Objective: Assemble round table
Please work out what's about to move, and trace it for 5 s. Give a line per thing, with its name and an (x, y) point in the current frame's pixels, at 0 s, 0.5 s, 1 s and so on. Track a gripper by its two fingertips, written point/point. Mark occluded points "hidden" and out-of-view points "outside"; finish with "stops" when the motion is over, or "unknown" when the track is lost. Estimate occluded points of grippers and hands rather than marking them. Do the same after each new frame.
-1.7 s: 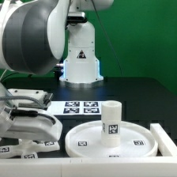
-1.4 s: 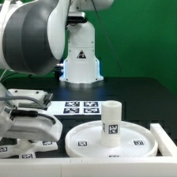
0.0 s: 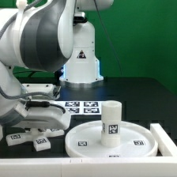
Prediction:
white cross-shaped table base: (35, 137) (35, 137) (35, 137) (35, 137) (33, 135) (35, 123) (36, 110) (34, 104) (35, 105) (38, 112) (36, 121)
gripper: (31, 129)/(40, 130) (22, 125)/(46, 126) (24, 125)/(48, 127) (26, 125)/(47, 127) (32, 125)/(40, 126) (31, 114)/(39, 114) (36, 106)/(45, 107) (36, 100)/(45, 101) (30, 100)/(39, 102) (36, 117)/(45, 118) (38, 121)/(47, 122)

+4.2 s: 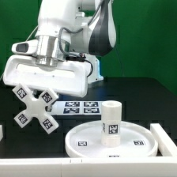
white cross-shaped table base: (36, 108) (39, 114) (33, 127) (29, 133) stops
gripper: (35, 109)/(43, 111) (39, 120)/(47, 122) (36, 121)/(51, 124) (31, 116)/(56, 120) (27, 102)/(54, 104) (13, 104)/(44, 102) (16, 108)/(47, 107) (13, 117)/(45, 117) (7, 126)/(40, 123) (9, 127)/(42, 125) (9, 129)/(42, 127)

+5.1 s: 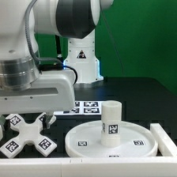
white cross-shaped table base: (29, 133) (29, 133) (32, 133) (32, 132) (33, 131) stops
gripper: (10, 129)/(42, 128) (11, 133)/(42, 132) (16, 137)/(47, 136) (17, 137)/(47, 136) (17, 136)/(47, 135) (6, 136)/(39, 135) (4, 135)/(37, 133) (1, 124)/(34, 124) (9, 120)/(42, 119) (27, 121)/(59, 126) (19, 122)/(50, 127)

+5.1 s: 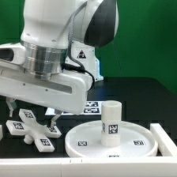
white cross-shaped table base: (34, 131) (34, 131) (34, 131) (32, 130) (32, 130) (32, 130) (35, 121) (41, 105) (46, 88) (75, 77) (92, 73)
gripper: (17, 119)/(48, 126) (12, 117)/(41, 125) (22, 120)/(49, 130) (22, 125)/(48, 135) (19, 130)/(46, 140) (20, 131)/(43, 139) (22, 131)/(41, 138) (32, 99)/(52, 103) (37, 93)/(57, 96) (77, 78)/(98, 77) (77, 79)/(98, 77)

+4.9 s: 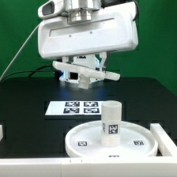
white cross-shaped table base: (86, 73) (118, 75) (111, 77) (106, 84) (112, 90) (109, 95) (107, 97) stops
white round tabletop with leg: (111, 137) (111, 137) (111, 137) (111, 137) (111, 137) (108, 137) (105, 137) stops
gripper: (76, 79)/(97, 78) (106, 81)/(126, 77) (103, 83)/(123, 79) (99, 91)/(117, 87) (104, 97)/(122, 93) (100, 102)/(118, 99) (97, 102)/(122, 98) (91, 94)/(117, 88) (85, 82)/(112, 76) (92, 90)/(123, 85) (86, 89)/(119, 84)

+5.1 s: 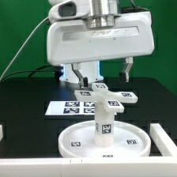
white cross-shaped table base: (106, 97) (106, 97) (106, 97) (106, 97) (106, 97) (106, 98) (104, 97) (106, 98) (111, 97) stops
white round tabletop with leg: (105, 137) (105, 137) (105, 137) (105, 137) (105, 137) (105, 137) (103, 137) (105, 137) (111, 137) stops
gripper: (87, 87)/(120, 83) (89, 89)/(116, 85) (95, 93)/(117, 86) (95, 95)/(116, 87) (93, 100)/(114, 93) (93, 102)/(114, 94) (96, 100)/(111, 96) (95, 99)/(116, 97) (101, 97)/(121, 98) (97, 93)/(129, 91) (96, 91)/(126, 86)

